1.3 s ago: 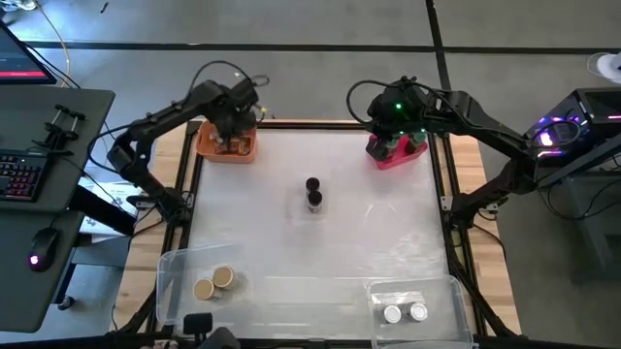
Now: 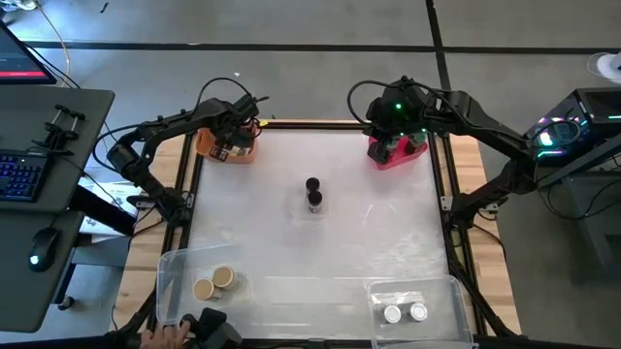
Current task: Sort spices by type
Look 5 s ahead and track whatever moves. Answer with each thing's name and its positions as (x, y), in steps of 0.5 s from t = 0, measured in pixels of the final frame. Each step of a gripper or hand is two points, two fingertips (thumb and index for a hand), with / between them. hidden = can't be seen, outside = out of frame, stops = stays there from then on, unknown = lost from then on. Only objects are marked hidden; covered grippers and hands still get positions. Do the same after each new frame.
robot's left gripper: (231, 136)/(228, 142) (255, 117)/(257, 127) (310, 152)/(310, 152) (280, 168)/(280, 168) (250, 181)/(250, 181) (251, 188)/(251, 188) (248, 188)/(248, 188) (247, 194)/(247, 194) stops
robot's right gripper: (364, 133)/(364, 133) (367, 110)/(367, 110) (383, 136)/(383, 135) (391, 171)/(391, 171) (387, 158)/(387, 158) (385, 177)/(385, 177) (374, 196)/(374, 196) (380, 203)/(380, 203) (376, 213)/(376, 213) (383, 213)/(383, 213) (394, 203)/(394, 203)

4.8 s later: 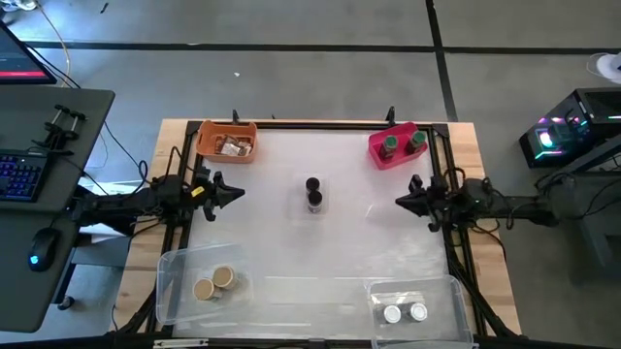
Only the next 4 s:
human hand: outside outside outside outside outside (11, 249)/(31, 232) (24, 253)/(38, 230) stops

